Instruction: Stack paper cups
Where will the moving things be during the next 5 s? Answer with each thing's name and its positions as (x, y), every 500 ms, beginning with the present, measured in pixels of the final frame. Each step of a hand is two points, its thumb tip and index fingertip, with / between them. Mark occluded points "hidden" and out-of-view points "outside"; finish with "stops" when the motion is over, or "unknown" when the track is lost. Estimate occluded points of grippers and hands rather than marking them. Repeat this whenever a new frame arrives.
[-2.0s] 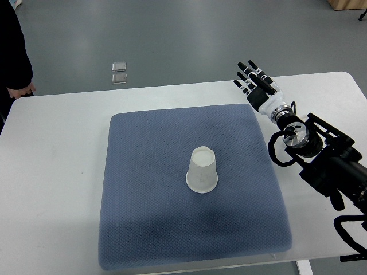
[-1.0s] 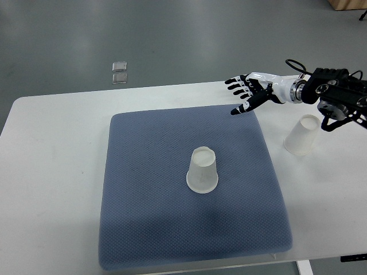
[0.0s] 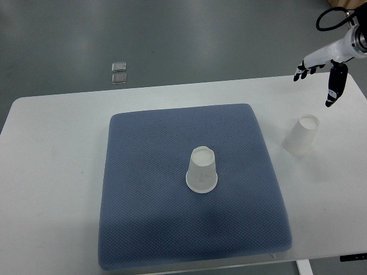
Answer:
white paper cup: (302, 135) (302, 135) (302, 135) (302, 135) (301, 135) (301, 123) (302, 95) (297, 64) (253, 70) (228, 86) (206, 105)
five-fingered robot hand: (327, 105)/(295, 80) (324, 120)/(297, 94) (320, 135)/(298, 107) (318, 143)/(298, 114) (313, 142)/(297, 120) (312, 127)/(297, 109) (314, 99)/(297, 80) (312, 66)/(289, 46) (269, 73)/(244, 52) (243, 88)/(218, 67) (222, 106)/(196, 86)

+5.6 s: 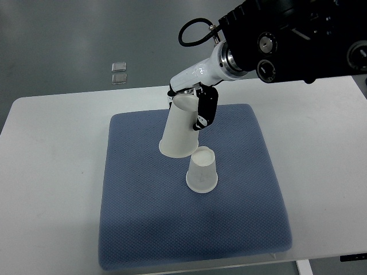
white paper cup: (181, 127) (192, 129) (200, 134) (202, 140) (202, 145) (201, 148) (201, 151) (202, 152) (200, 152) (201, 152) (201, 161)
five-fingered robot hand: (196, 128)/(170, 108) (206, 131)/(182, 111) (214, 135)/(191, 116) (216, 142)/(194, 122) (216, 147)/(194, 127) (215, 150)/(193, 131) (216, 154)/(193, 134) (217, 155)/(192, 137) (214, 155)/(189, 137) (214, 156)/(189, 137) (214, 117)/(197, 87)

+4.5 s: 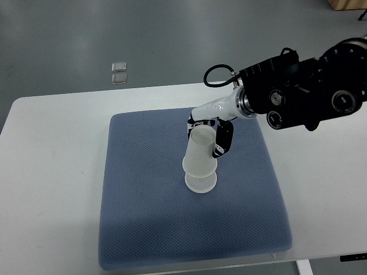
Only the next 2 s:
white paper cup: (201, 152) (201, 161) (201, 168) stops
five-fingered robot hand: (214, 156)/(189, 137) (214, 117)/(197, 87) (217, 72)/(213, 38) (236, 25)/(252, 7) (255, 60)/(248, 37)

